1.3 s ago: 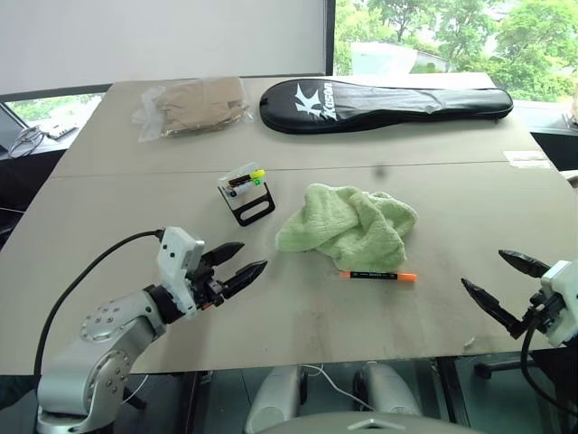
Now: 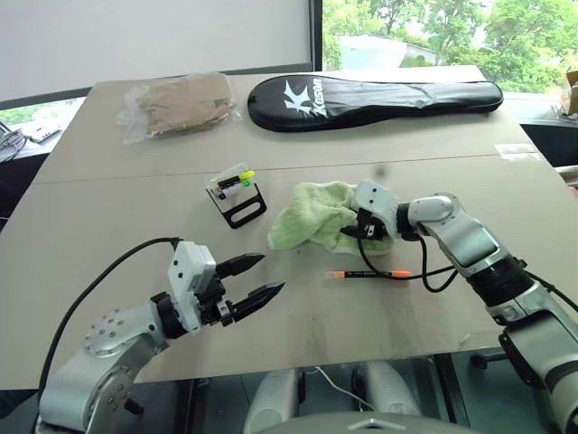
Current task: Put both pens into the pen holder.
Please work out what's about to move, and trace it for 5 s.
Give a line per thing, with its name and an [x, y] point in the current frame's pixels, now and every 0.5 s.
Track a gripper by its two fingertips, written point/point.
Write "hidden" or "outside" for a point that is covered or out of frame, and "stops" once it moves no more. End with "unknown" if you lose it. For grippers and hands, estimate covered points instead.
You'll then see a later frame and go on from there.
green towel: [335, 218] [352, 174] [419, 183] [462, 213] [473, 222] [472, 222] [473, 223] [477, 225] [485, 230] [474, 225] [480, 227]
black pen with orange caps: [368, 274] [368, 274] [366, 273] [368, 274] [373, 275] [371, 275] [371, 275] [374, 274] [380, 273] [381, 217] [287, 128]
black pen with blue caps: hidden [354, 216] [352, 216] [354, 216] [359, 216] hidden hidden hidden [368, 219] stops
clear and black pen holder: [236, 196] [235, 196] [234, 196] [236, 195] [242, 193] [241, 193] [241, 193] [244, 193] [253, 193] [244, 193] [249, 193]
left gripper: [265, 256]/[285, 283] [266, 249]/[286, 275] [277, 243]/[295, 270] [288, 244]/[303, 275] [296, 249]/[307, 282] [329, 251]/[337, 283] [370, 252]/[375, 282] [393, 258]/[396, 281] [392, 270]/[395, 278] [392, 207]/[396, 211] [292, 117]/[294, 121]
right gripper: [353, 211]/[340, 231] [374, 169]/[370, 175] [439, 181]/[436, 186] [450, 224]/[444, 241] [416, 245]/[406, 287] [443, 255]/[427, 298] [473, 273]/[453, 318] [492, 281]/[468, 327] [492, 275]/[465, 320] [465, 260]/[436, 302] [415, 213]/[387, 250]

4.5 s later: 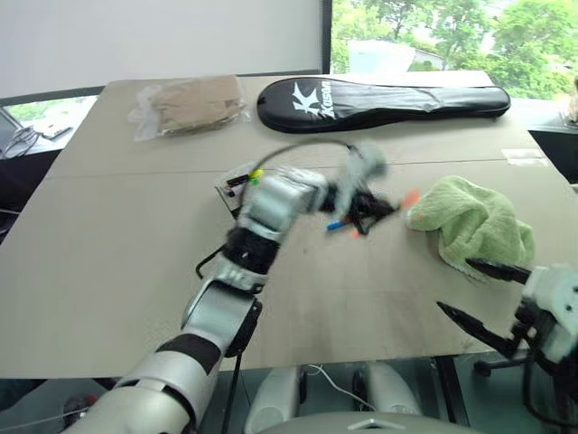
black pen with orange caps: [381, 217] [287, 128] [270, 146] [258, 153] [245, 172] hidden hidden [238, 182] [236, 183] [233, 184] hidden
black pen with blue caps: [359, 217] [364, 218] [361, 217] [361, 217] [363, 218] [363, 217] [361, 216] [361, 214] [331, 153] [288, 120] [257, 165]
left gripper: [392, 207]/[396, 211] [292, 117]/[294, 121] [278, 131]/[283, 137] [267, 140]/[270, 146] [267, 130]/[288, 157] [322, 153]/[350, 185] [368, 190]/[388, 211] [368, 203]/[377, 213] [336, 148]/[340, 155] [292, 113]/[296, 120] [266, 155]/[270, 161]
right gripper: [465, 260]/[436, 302] [415, 213]/[387, 250] [410, 210]/[386, 245] [405, 213]/[382, 255] [405, 213]/[383, 256] [421, 223]/[395, 261] [445, 237]/[414, 270] [460, 246]/[425, 275] [450, 236]/[418, 266] [427, 219]/[401, 253] [417, 212]/[393, 250]

